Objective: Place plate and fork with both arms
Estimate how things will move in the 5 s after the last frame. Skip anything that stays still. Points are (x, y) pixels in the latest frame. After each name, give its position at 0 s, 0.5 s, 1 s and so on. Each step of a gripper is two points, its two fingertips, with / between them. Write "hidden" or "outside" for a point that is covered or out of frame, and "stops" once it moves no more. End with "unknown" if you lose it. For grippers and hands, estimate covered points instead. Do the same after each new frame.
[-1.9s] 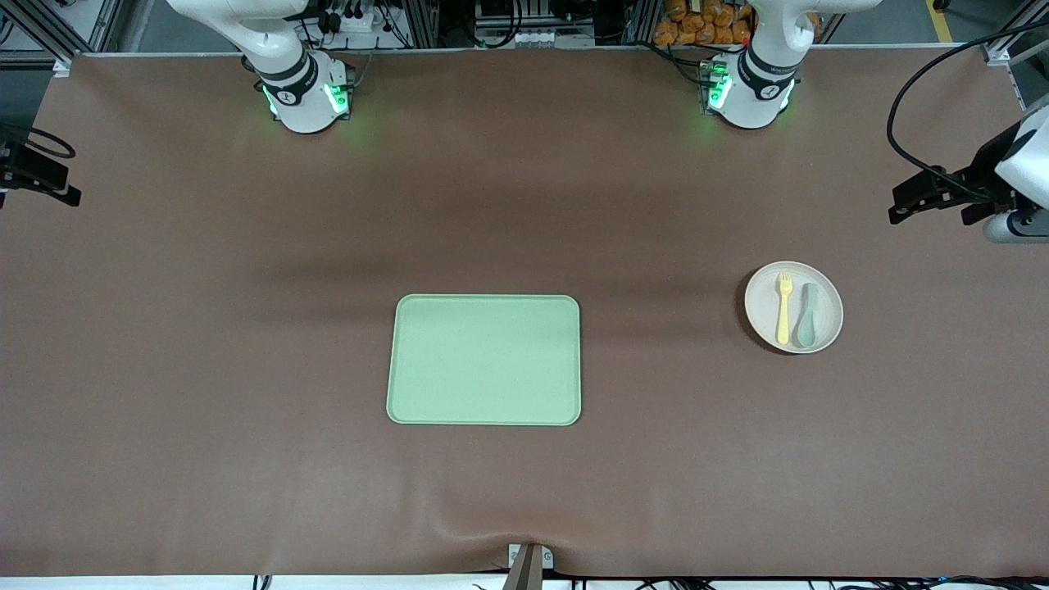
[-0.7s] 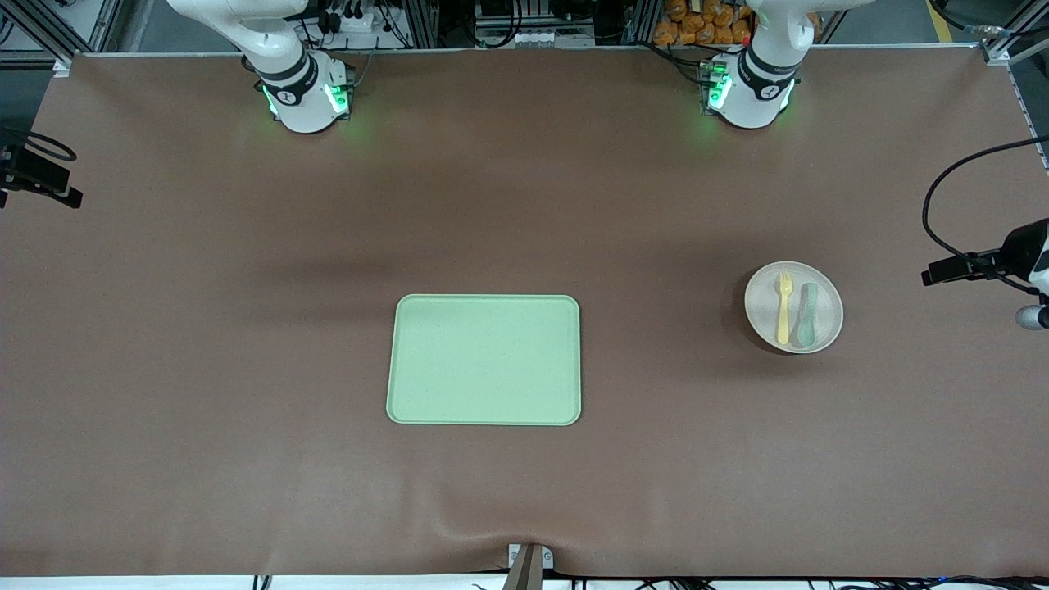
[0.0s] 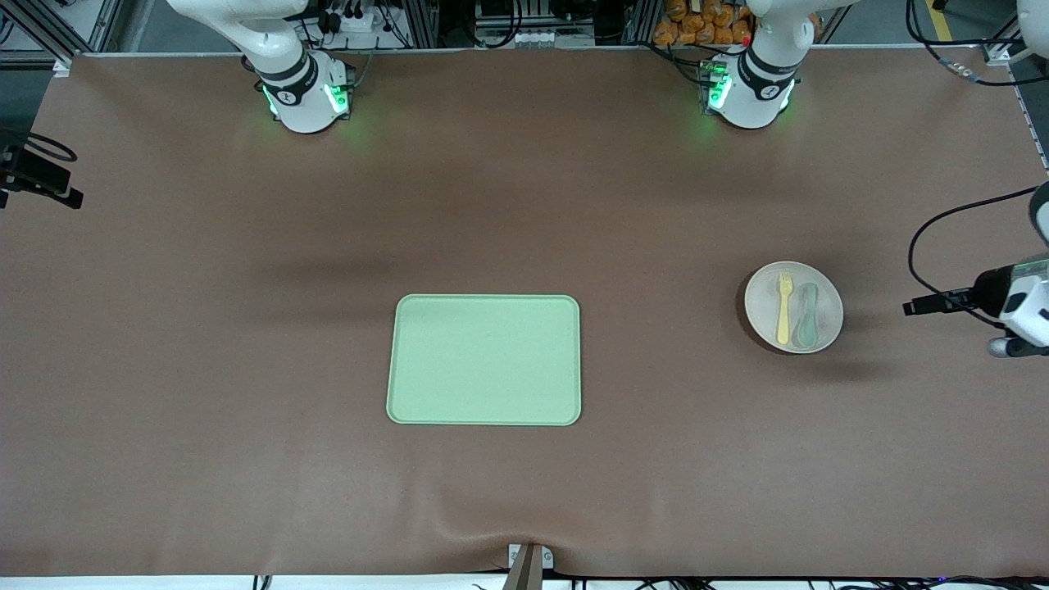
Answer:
round beige plate: (793, 306) (793, 306) (793, 306) (793, 306) (793, 306) (793, 306) (792, 308) (785, 318) (770, 336) (716, 357) (642, 366)
yellow fork: (783, 308) (783, 308) (783, 308) (783, 308) (783, 308) (783, 308) (782, 310) (775, 320) (761, 338) (708, 360) (635, 369)
grey-green spoon: (808, 315) (808, 315) (808, 315) (808, 315) (808, 315) (808, 315) (807, 317) (800, 326) (786, 343) (734, 364) (661, 372)
robot's left gripper: (909, 310)/(952, 304) (866, 306)/(906, 303) (839, 304)/(875, 304) (830, 310)/(858, 312) (833, 311)/(851, 313) (830, 312)/(842, 314) (833, 313)/(837, 313) (835, 319)/(837, 320) (829, 338)/(830, 338) (766, 359)/(768, 359) (689, 369)/(691, 369)

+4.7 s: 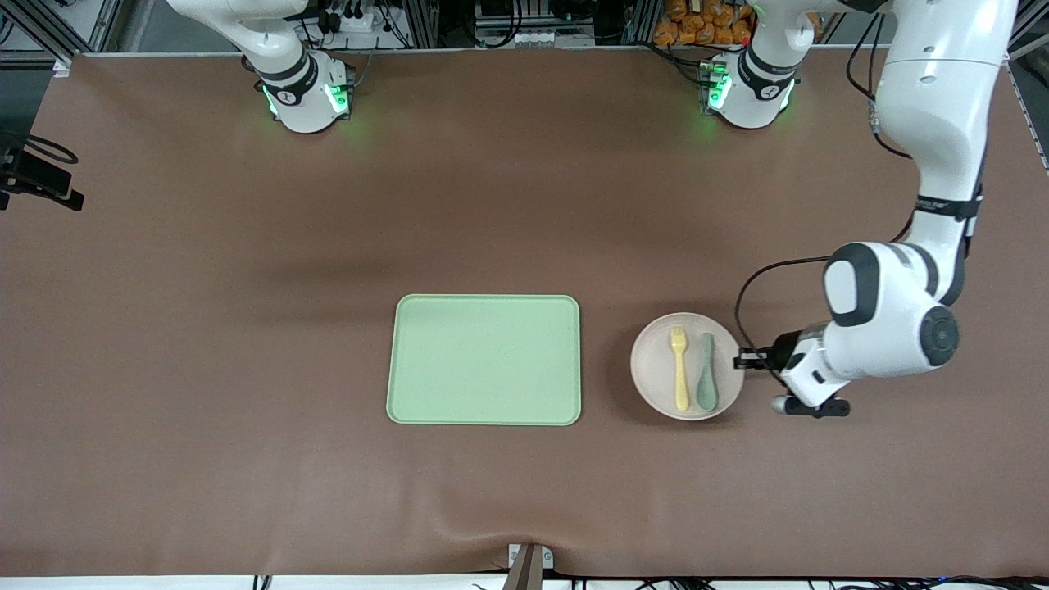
round beige plate: (687, 365) (617, 366) (548, 367) (515, 361) (492, 358) stops
yellow fork: (680, 369) (611, 370) (543, 370) (510, 364) (487, 361) stops
grey-green spoon: (706, 372) (637, 372) (567, 372) (534, 366) (510, 363) stops
robot's left gripper: (737, 364)/(739, 364) (659, 370)/(661, 370) (595, 364)/(597, 364) (549, 356)/(551, 356) (535, 353)/(537, 353) (532, 356)/(544, 355) (514, 360)/(554, 357) (562, 373)/(608, 367) (638, 377)/(689, 370) (725, 386)/(778, 380) (785, 378)/(843, 377)
robot's right gripper: (8, 203)/(79, 204) (9, 203)/(79, 204) (9, 203)/(79, 204) (9, 203)/(79, 204) (9, 203)/(79, 204) (9, 203)/(79, 204) (9, 204)/(79, 204) (18, 207)/(88, 207) (128, 245)/(190, 233) (273, 301)/(327, 281) (392, 359)/(436, 339)

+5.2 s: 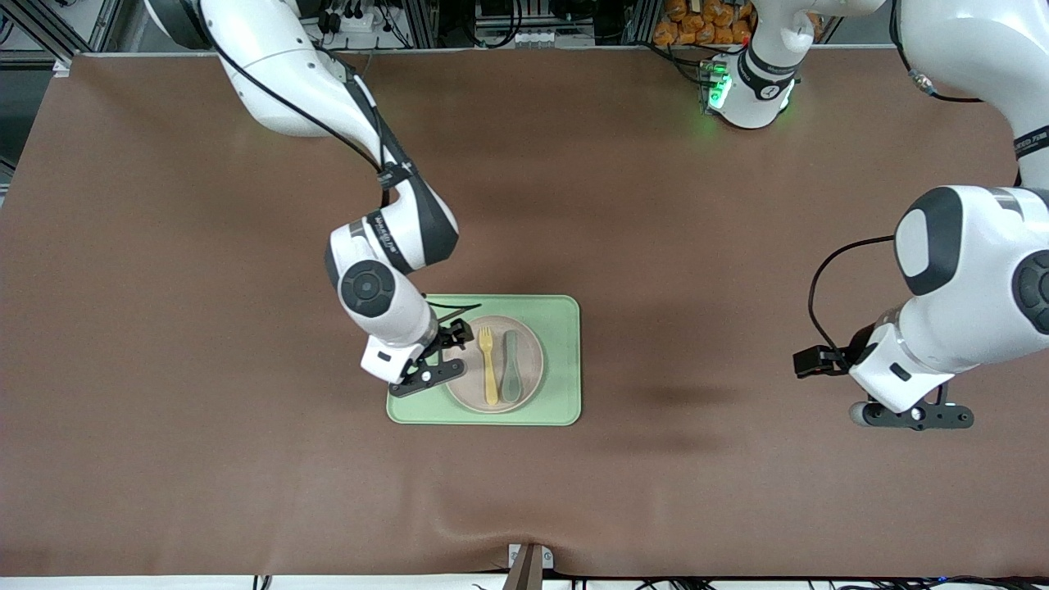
yellow fork: (488, 365) (488, 365) (488, 365) (488, 365) (488, 365) (483, 368) (467, 372) (433, 370) (421, 365) stops
robot's left gripper: (801, 373)/(859, 374) (818, 352)/(877, 355) (846, 301)/(909, 304) (866, 186)/(936, 189) (876, 191)/(946, 192) (882, 195)/(954, 194) (898, 198)/(969, 196) (914, 199)/(985, 196) stops
robot's right gripper: (417, 362)/(461, 346) (440, 364)/(483, 350) (458, 356)/(495, 345) (464, 352)/(499, 340) (472, 350)/(499, 341) (478, 350)/(491, 346) (460, 352)/(474, 349) (425, 347)/(438, 347) (417, 344)/(430, 345) (382, 350)/(424, 354) (214, 344)/(265, 346)

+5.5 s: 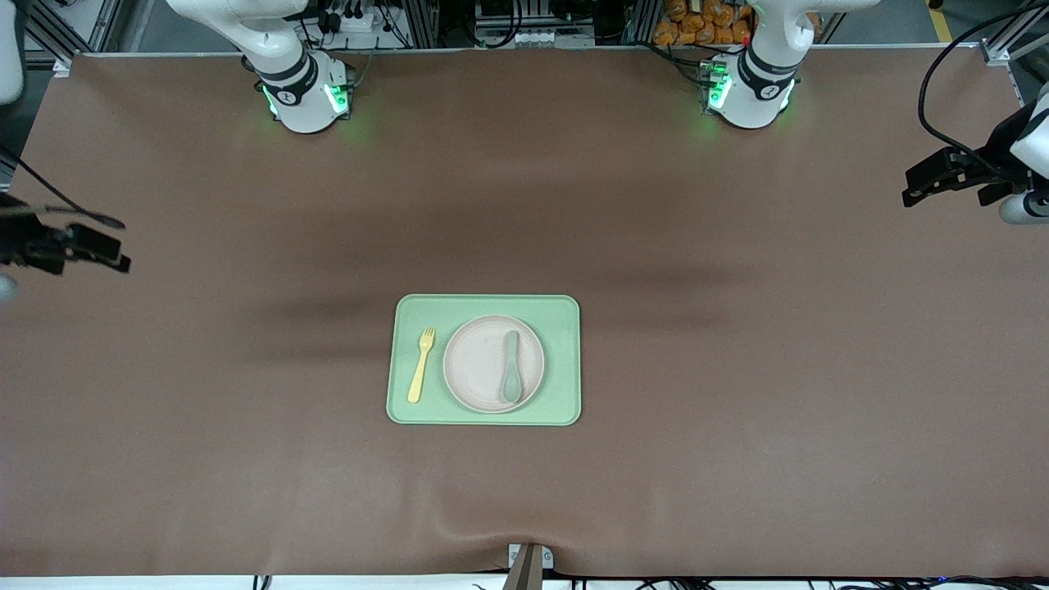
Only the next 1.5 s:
robot's right gripper: (65, 270)/(126, 268) (32, 208)/(97, 208) (38, 203)/(102, 205) (40, 201)/(105, 203)

